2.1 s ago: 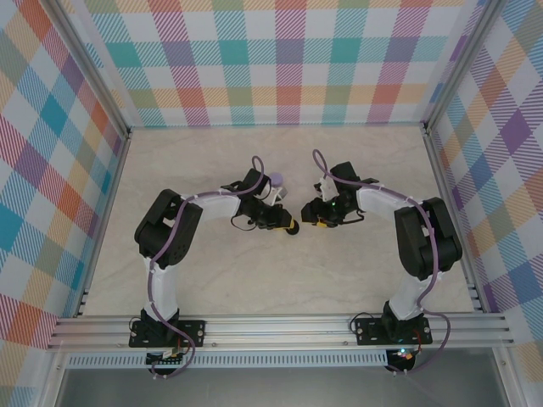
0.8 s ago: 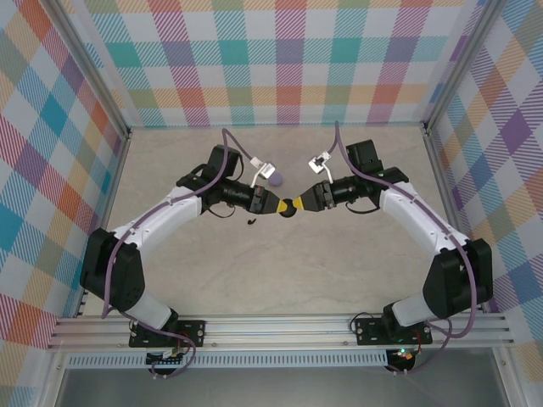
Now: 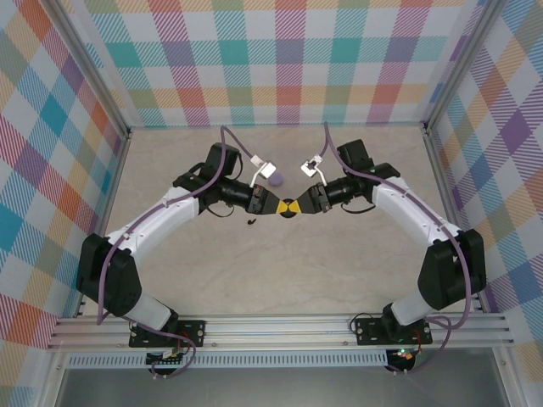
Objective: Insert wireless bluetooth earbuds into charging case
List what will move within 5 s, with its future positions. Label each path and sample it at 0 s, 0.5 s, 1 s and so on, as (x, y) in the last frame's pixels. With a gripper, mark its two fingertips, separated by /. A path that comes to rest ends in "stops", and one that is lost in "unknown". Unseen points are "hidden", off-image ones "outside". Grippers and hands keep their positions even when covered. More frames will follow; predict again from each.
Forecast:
black round charging case: (288, 209) (287, 198) (286, 189) (286, 186) (287, 187) (288, 191) (289, 193) (290, 194) (290, 193) (287, 192) (274, 195)
robot's left gripper: (285, 207)/(286, 208) (281, 197)/(287, 202) (274, 189)/(284, 193) (283, 188)/(288, 192) (286, 188)/(290, 191) (288, 190)/(290, 192) (288, 194)/(289, 199) (288, 194)/(289, 199) (287, 196)/(289, 201) (285, 194)/(288, 198) (271, 198)/(273, 203)
robot's right gripper: (290, 207)/(292, 205) (290, 200)/(292, 198) (292, 184)/(293, 183) (291, 183)/(293, 181) (291, 183)/(293, 182) (294, 189)/(298, 185) (298, 190)/(305, 185) (297, 191)/(305, 185) (299, 183)/(309, 178) (307, 176)/(321, 172) (291, 186)/(301, 185)

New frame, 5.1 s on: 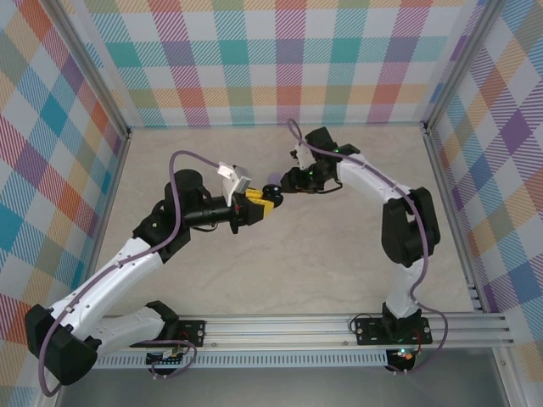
robot's right gripper: (283, 188)/(293, 188) (258, 200)/(268, 198) (260, 204)/(271, 201) (263, 206)/(271, 203) (268, 207)/(273, 205) (289, 215)/(294, 212) (285, 212)/(295, 207) (290, 215)/(292, 215) (292, 217)/(294, 216) (292, 212)/(295, 212) (285, 205)/(295, 202)

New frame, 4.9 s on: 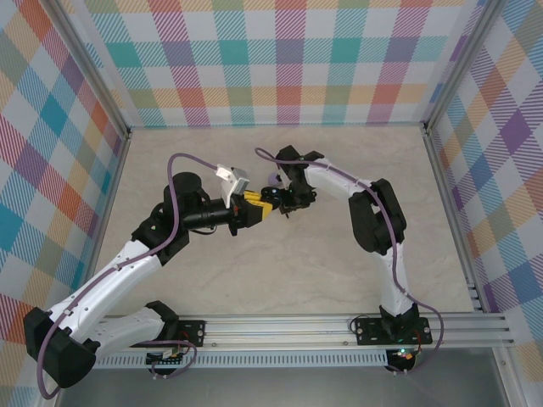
black round charging case: (270, 198) (270, 198) (270, 198) (270, 199) (270, 200) (269, 200) (267, 200) (267, 198) (272, 192) (276, 189) (276, 186)
black earbud: (288, 214) (288, 214) (288, 214) (288, 213) (290, 213) (297, 211) (306, 207) (305, 195) (301, 184) (287, 181) hidden
robot's left gripper: (267, 202)/(270, 206) (267, 202)/(270, 206) (268, 202)/(270, 206) (267, 202)/(270, 206) (267, 204)/(270, 208) (266, 203)/(268, 207) (265, 203)/(269, 205) (266, 202)/(270, 203) (270, 196)/(274, 198) (276, 194)/(279, 197) (275, 188)/(278, 192)
robot's right gripper: (287, 208)/(295, 206) (283, 207)/(294, 205) (285, 210)/(294, 208) (285, 210)/(294, 208) (288, 209)/(294, 208) (295, 208)/(301, 208) (306, 201)/(311, 202) (305, 187)/(310, 188) (301, 174)/(305, 175) (289, 171)/(294, 171) (280, 174)/(285, 173)

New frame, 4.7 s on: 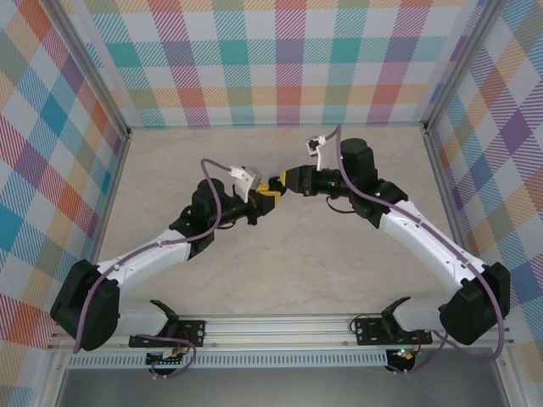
robot's right gripper: (283, 172)/(287, 171) (279, 174)/(283, 173) (277, 173)/(282, 171) (275, 172)/(280, 170) (275, 174)/(280, 172) (277, 174)/(282, 173) (277, 176)/(282, 174) (275, 176)/(280, 174) (275, 179)/(280, 177) (279, 179)/(284, 177) (282, 185)/(288, 183)

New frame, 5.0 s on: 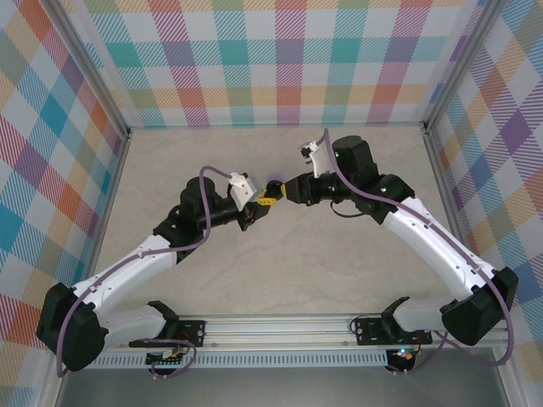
black round charging case: (274, 191) (275, 192) (275, 192) (274, 192) (273, 190) (262, 187) (248, 188) (234, 191) (225, 193) stops
robot's left gripper: (271, 194)/(274, 199) (272, 195)/(275, 200) (272, 195)/(275, 201) (272, 195)/(274, 200) (271, 193)/(273, 199) (261, 190)/(265, 194) (236, 194)/(242, 196) (224, 196)/(230, 198) stops
robot's right gripper: (282, 185)/(288, 183) (282, 186)/(288, 183) (281, 184)/(287, 182) (280, 185)/(286, 183) (282, 186)/(287, 183) (291, 200)/(301, 197) (282, 234)/(295, 232) (269, 257)/(281, 257) (267, 253)/(276, 254) (268, 253)/(277, 253) (267, 258)/(275, 257)

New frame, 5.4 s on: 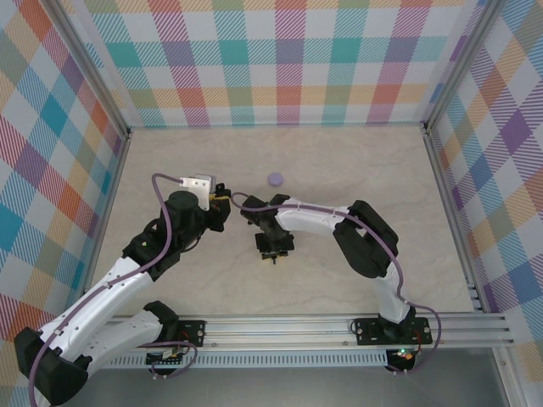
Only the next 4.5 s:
black round charging case: (221, 193) (221, 193) (221, 194) (221, 194) (228, 199) (246, 213) (263, 218) (273, 216) stops
black earbud: (274, 259) (274, 259) (274, 259) (275, 259) (284, 251) (299, 237) (297, 218) hidden hidden hidden
robot's left gripper: (220, 198)/(226, 199) (219, 198)/(226, 199) (219, 198)/(226, 200) (219, 199)/(226, 200) (224, 200)/(230, 202) (247, 216)/(253, 217) (263, 222)/(267, 224) (271, 218)/(274, 221) (275, 220)/(277, 224) (276, 219)/(278, 223)
robot's right gripper: (269, 254)/(276, 253) (269, 255)/(277, 253) (269, 255)/(277, 253) (271, 254)/(277, 253) (276, 249)/(281, 248) (297, 230)/(303, 231) (295, 208)/(300, 208) (286, 202)/(291, 202) (277, 202)/(282, 201) (274, 204)/(279, 202)

